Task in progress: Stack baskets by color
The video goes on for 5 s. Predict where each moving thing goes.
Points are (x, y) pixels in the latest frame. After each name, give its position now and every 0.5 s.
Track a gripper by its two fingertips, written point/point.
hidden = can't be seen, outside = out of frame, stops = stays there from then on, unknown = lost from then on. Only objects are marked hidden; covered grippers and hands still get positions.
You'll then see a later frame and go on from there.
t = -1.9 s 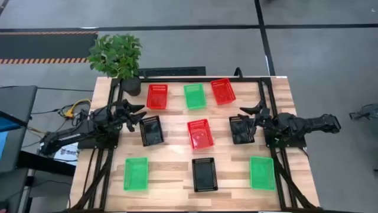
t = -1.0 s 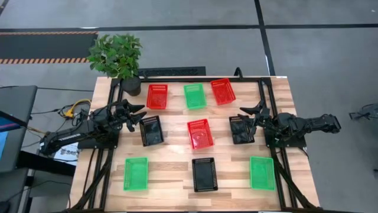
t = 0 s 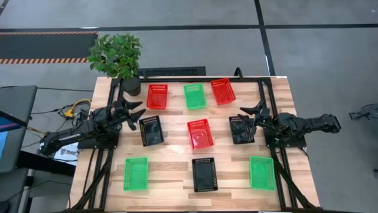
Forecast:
robot's left gripper: (143, 102)/(146, 109) (145, 107)/(147, 112) (144, 105)/(145, 107) (143, 103)/(144, 104) (140, 99)/(140, 99) (140, 97)/(138, 98) (148, 98)/(151, 99) (158, 109)/(161, 110) (163, 109)/(168, 112) stops
robot's right gripper: (237, 114)/(240, 108) (237, 114)/(240, 108) (238, 113)/(239, 109) (240, 111)/(239, 109) (247, 103)/(244, 102) (260, 87)/(257, 86) (247, 87)/(248, 87) (234, 92)/(237, 93) (234, 94)/(242, 93) (245, 139)/(252, 132) (261, 162)/(264, 152)

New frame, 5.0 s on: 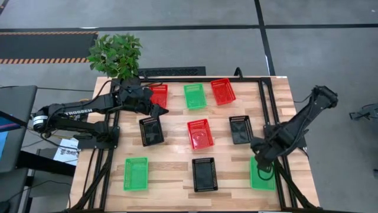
green plastic basket: (262, 173) (262, 173) (262, 170) (256, 172) (243, 157) (221, 113) (207, 86) (203, 88) (200, 91) (197, 91) (194, 92)
robot's right gripper: (261, 162)/(264, 152) (261, 160)/(264, 151) (263, 158)/(264, 153) (262, 158)/(262, 158) (251, 147)/(251, 147) (229, 100)/(230, 100) (208, 72)/(208, 71) (203, 81)/(202, 80) (199, 78)/(199, 78) (197, 81)/(197, 81) (197, 82)/(197, 79)

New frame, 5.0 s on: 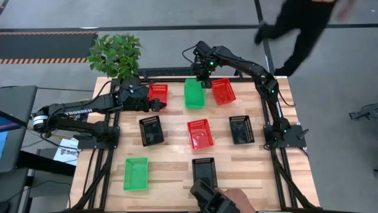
green plastic basket: (136, 173) (136, 173) (136, 173) (136, 173) (136, 173) (136, 173) (136, 173) (136, 173) (136, 173) (138, 173) (150, 174)
robot's left gripper: (159, 104)/(166, 104) (159, 104)/(166, 104) (159, 104)/(166, 104) (158, 104)/(166, 104) (159, 105)/(166, 106) (139, 140)/(145, 143) (121, 150)/(127, 157) (126, 155)/(128, 166) (112, 167)/(118, 176) (118, 172)/(128, 175) (129, 172)/(139, 175)
robot's right gripper: (197, 82)/(197, 79) (195, 78)/(194, 73) (197, 81)/(197, 81) (197, 82)/(197, 81) (204, 70)/(204, 69) (218, 77)/(218, 76) (216, 92)/(216, 90) (214, 103)/(214, 101) (214, 125)/(214, 122) (214, 133)/(215, 131) (214, 144)/(215, 142)

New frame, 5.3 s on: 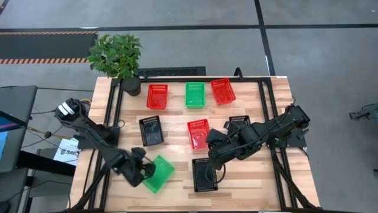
green plastic basket: (157, 174) (159, 175) (160, 175) (160, 175) (158, 175) (164, 177) (177, 176) (178, 161) (192, 106) (198, 90) (199, 84)
robot's left gripper: (145, 165)/(154, 168) (173, 147)/(180, 149) (158, 131)/(164, 135) (145, 118)/(149, 120) (145, 117)/(149, 120) (145, 117)/(148, 120) (145, 117)/(148, 120) (144, 115)/(147, 119) (138, 106)/(141, 108) (135, 103)/(138, 106) (130, 92)/(134, 94)
robot's right gripper: (212, 145)/(213, 143) (211, 144)/(212, 141) (195, 148)/(198, 141) (172, 159)/(175, 150) (170, 166)/(173, 158) (169, 168)/(172, 160) (172, 162)/(172, 162) (172, 151)/(172, 151) (188, 96)/(188, 96) (195, 76)/(195, 76) (195, 73)/(195, 72)

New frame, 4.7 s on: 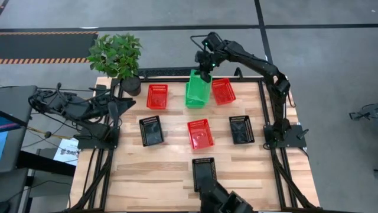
green plastic basket: (199, 86) (199, 83) (198, 89) (197, 90) (197, 90) (197, 90) (196, 92) stops
robot's left gripper: (133, 98)/(136, 101) (129, 90)/(133, 90) (129, 88)/(133, 88) (129, 88)/(133, 88) (129, 88)/(133, 88) (129, 88)/(133, 88) (129, 88)/(133, 88) (129, 88)/(133, 88) (131, 92)/(135, 93) (130, 92)/(134, 93) (124, 89)/(129, 90)
robot's right gripper: (195, 74)/(195, 73) (193, 72)/(193, 71) (193, 79)/(193, 78) (191, 79)/(191, 78) (191, 79)/(191, 78) (191, 79)/(191, 78) (191, 80)/(190, 77) (192, 76)/(192, 71) (205, 85)/(208, 83) (212, 116)/(216, 112) (208, 128)/(214, 125)

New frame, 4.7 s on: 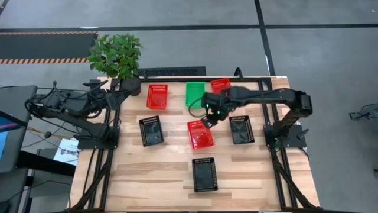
red plastic basket: (200, 134) (200, 134) (202, 134) (204, 132) (204, 111) (217, 89) (222, 88) stops
robot's left gripper: (127, 90)/(131, 92) (124, 88)/(129, 90) (123, 87)/(128, 89) (123, 87)/(128, 89) (122, 86)/(128, 88) (120, 83)/(126, 85) (118, 81)/(124, 82) (118, 81)/(124, 82) (118, 81)/(124, 82) stops
robot's right gripper: (209, 123)/(215, 119) (206, 128)/(212, 125) (209, 130)/(213, 128) (209, 128)/(209, 127) (207, 105)/(207, 105) (227, 78)/(227, 78) (227, 82)/(227, 82) (227, 86)/(227, 86) (228, 85)/(228, 85) (225, 85)/(229, 85) (235, 94)/(241, 93)

